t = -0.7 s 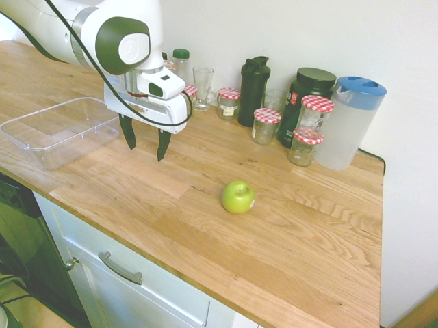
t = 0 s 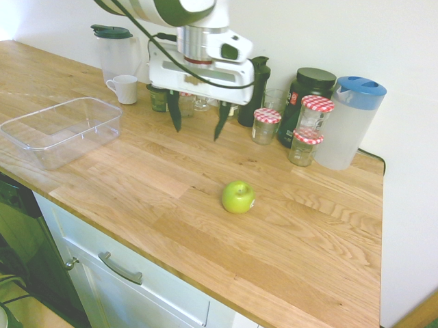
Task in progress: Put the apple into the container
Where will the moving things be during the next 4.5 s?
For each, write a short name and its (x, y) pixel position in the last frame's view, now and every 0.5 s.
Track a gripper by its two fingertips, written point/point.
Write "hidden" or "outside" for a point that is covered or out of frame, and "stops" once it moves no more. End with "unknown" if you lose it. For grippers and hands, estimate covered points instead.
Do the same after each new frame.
green apple: (237, 197) (237, 197) (237, 197) (238, 191) (239, 185) (167, 138) (96, 92) (75, 105) (82, 125) (82, 126)
robot gripper: (178, 132)/(214, 141) (197, 164)/(235, 172) (217, 197)/(255, 204) (219, 194)/(255, 201) (221, 191)/(254, 199) (152, 145)/(183, 151) (82, 100)/(113, 103) (62, 111)/(90, 116) (70, 130)/(97, 134) (69, 129)/(97, 133)

